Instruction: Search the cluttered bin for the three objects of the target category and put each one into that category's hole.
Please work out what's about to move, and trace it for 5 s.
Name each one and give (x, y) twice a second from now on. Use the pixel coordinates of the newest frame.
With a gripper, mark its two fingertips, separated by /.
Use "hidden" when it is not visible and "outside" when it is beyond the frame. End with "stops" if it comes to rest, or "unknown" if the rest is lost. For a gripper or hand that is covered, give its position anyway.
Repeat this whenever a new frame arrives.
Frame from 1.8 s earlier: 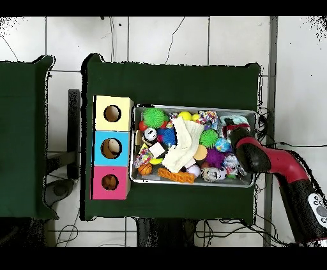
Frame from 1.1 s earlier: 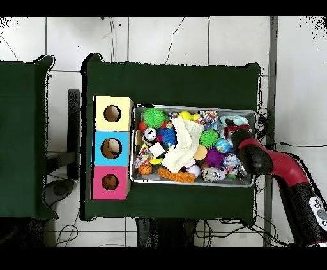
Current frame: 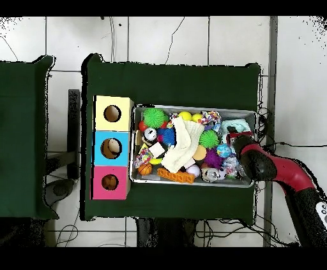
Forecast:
light blue cloth: (236, 131) (236, 131) (236, 132) (235, 133) (235, 135) (237, 137) (237, 137) (236, 139) (234, 143) (232, 145) (231, 152)
blue globe ball: (224, 150) (224, 151) (223, 152) (220, 153) (218, 154) (218, 155) (218, 155) (218, 157) (216, 160) (213, 164) (211, 167)
purple spiky ball: (214, 158) (214, 158) (213, 158) (211, 158) (211, 158) (211, 158) (211, 158) (210, 158) (209, 157) stops
silver can: (210, 175) (210, 175) (209, 175) (208, 175) (207, 175) (207, 175) (207, 175) (207, 175) (206, 174) (202, 174) (197, 173)
small soccer ball: (220, 173) (220, 173) (220, 174) (220, 174) (220, 174) (220, 174) (220, 174) (219, 174) (218, 174) (214, 175) hidden
orange toy brick: (176, 176) (176, 176) (175, 176) (175, 176) (174, 176) (174, 176) (174, 176) (174, 176) (174, 176) (170, 175) (169, 175)
white ball: (193, 171) (193, 171) (193, 171) (192, 171) (192, 171) (192, 171) (192, 171) (192, 171) (191, 171) (188, 171) (186, 171)
gripper: (232, 127)/(232, 127) (232, 128)/(232, 128) (232, 131)/(232, 131) (231, 131)/(231, 131) (231, 132)/(231, 132) (232, 135)/(232, 135) (232, 135)/(232, 135) (229, 139)/(229, 139) (225, 151)/(225, 151) (225, 157)/(225, 157) (222, 168)/(222, 168)

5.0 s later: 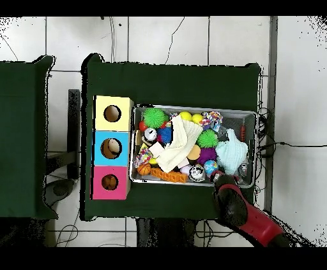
blue globe ball: (211, 167) (211, 167) (210, 167) (208, 167) (205, 166) (202, 171) (199, 175) stops
silver can: (197, 173) (197, 173) (196, 173) (193, 173) (188, 168) (186, 167) (189, 168) stops
white ball: (186, 171) (186, 171) (186, 170) (184, 169) stops
gripper: (222, 168)/(222, 168) (222, 168)/(222, 168) (221, 168)/(221, 168) (219, 167)/(219, 167) (214, 168)/(214, 168) (215, 172)/(215, 172) (218, 175)/(218, 175) (219, 177)/(219, 177) (217, 176)/(217, 176) (215, 176)/(215, 176) (224, 171)/(224, 171)

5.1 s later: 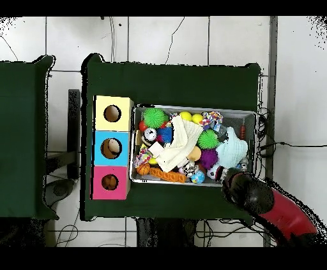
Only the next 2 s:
gripper: (226, 169)/(226, 169) (236, 159)/(236, 159) (231, 151)/(241, 154) (228, 152)/(238, 154) (224, 152)/(233, 155)

